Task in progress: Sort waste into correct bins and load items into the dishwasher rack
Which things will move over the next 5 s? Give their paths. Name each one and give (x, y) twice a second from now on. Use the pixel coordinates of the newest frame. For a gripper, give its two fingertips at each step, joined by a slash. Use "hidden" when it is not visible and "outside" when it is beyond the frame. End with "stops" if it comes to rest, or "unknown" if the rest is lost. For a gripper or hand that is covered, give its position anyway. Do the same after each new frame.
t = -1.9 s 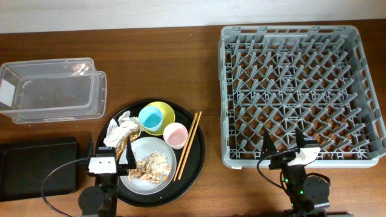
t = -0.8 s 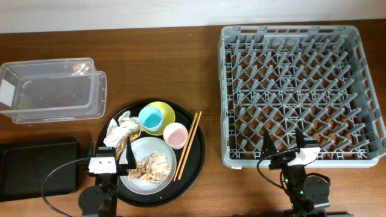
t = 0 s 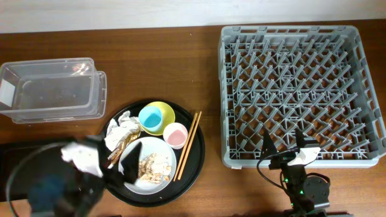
gold foil wrapper: (122, 149) (122, 149) (122, 149) (109, 124) (96, 99) (71, 87) hidden (57, 86) (57, 86) hidden (57, 86)
crumpled white napkin: (122, 131) (122, 131) (122, 131) (122, 131) (122, 131) (122, 131) (122, 131) (122, 132) (124, 133) (96, 93) (63, 87)
grey plate with food scraps: (147, 165) (147, 165) (147, 165) (150, 167) (152, 170) stops
robot's left gripper: (103, 132)/(139, 142) (94, 132)/(123, 125) (110, 137)/(125, 134) (122, 142)/(122, 142) (121, 120)/(121, 120) (24, 66)/(34, 43) (96, 113)/(109, 100) (108, 135)/(126, 128) (117, 136)/(118, 135) (84, 91)/(84, 91) (33, 75)/(36, 71)

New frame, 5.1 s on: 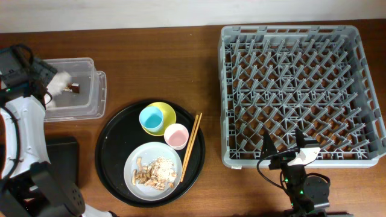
pink cup: (176, 136) (176, 136) (176, 136) (176, 136) (176, 136) (176, 136) (176, 136) hidden hidden (175, 119) (188, 109)
robot's left gripper: (25, 85)/(40, 65) (77, 115)/(100, 96) (139, 133)/(149, 130) (57, 152)/(84, 128) stops
robot's right gripper: (267, 132)/(296, 131) (267, 132)/(296, 131) (267, 132)/(296, 131) (267, 131)/(295, 129) (272, 133)/(282, 122) (167, 147)/(193, 121) (156, 142)/(169, 130) (166, 152)/(174, 145) (168, 143)/(168, 143) (176, 119)/(176, 119) (225, 75)/(225, 75)

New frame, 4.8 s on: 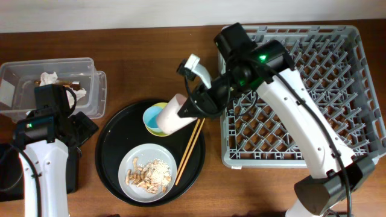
pink cup: (175, 115) (208, 100) (240, 85) (273, 70) (280, 77) (286, 83) stops
robot's right gripper: (180, 113)/(180, 113) (273, 60)/(273, 60) (286, 65)/(286, 65) (284, 65)/(284, 65) (295, 73)/(295, 74) (318, 71)/(321, 74) (169, 103)/(187, 95) (134, 126)/(150, 117) (142, 126)/(152, 120) (144, 130)/(150, 125) (168, 84)/(168, 84)

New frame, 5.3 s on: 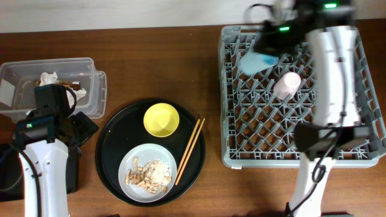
light blue cup: (258, 61) (266, 41) (271, 49) (269, 54) (273, 58) (282, 63) (282, 64) (282, 63) (284, 59) (287, 53) (285, 55)
robot's right gripper: (256, 49)/(256, 49) (275, 34)/(275, 34) (290, 46)/(290, 47) (314, 32)/(315, 34) (271, 51)/(273, 51) (299, 54)/(301, 54) (273, 49)/(301, 46) (267, 62)/(288, 57) (281, 37)/(299, 35) (275, 51)/(299, 53) (204, 67)/(227, 63)

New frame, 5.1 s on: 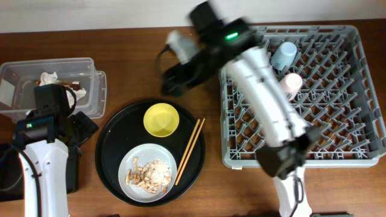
yellow bowl: (161, 120) (161, 120) (161, 120) (245, 95) (280, 98) (286, 105) (297, 115) (296, 116) (297, 118) stops
robot's right gripper: (160, 94)/(181, 83) (136, 135)/(151, 127) (148, 127)/(148, 127) (237, 67)/(238, 67) (283, 89)/(283, 89) (295, 90)/(294, 92) (337, 100)/(338, 108) (294, 101)/(294, 101) (318, 122)/(319, 123) (215, 126)/(245, 127) (193, 134)/(198, 135)

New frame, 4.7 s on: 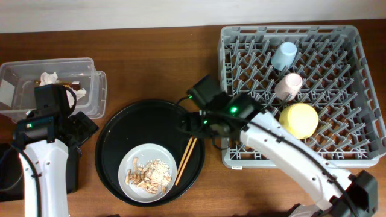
wooden chopstick: (191, 152) (191, 152) (191, 153) (240, 89) (247, 83) (247, 82) (247, 81) (247, 79) (248, 75) (248, 71) (249, 71)
robot's right gripper: (183, 131)/(210, 130) (193, 143)/(198, 144) (194, 149)/(194, 149) (240, 81)/(240, 81) (237, 76)/(259, 76) (236, 58)/(253, 58) (239, 55)/(247, 55) (242, 57)/(244, 57) (252, 41)/(252, 41) (232, 58)/(259, 57) (173, 111)/(200, 110)

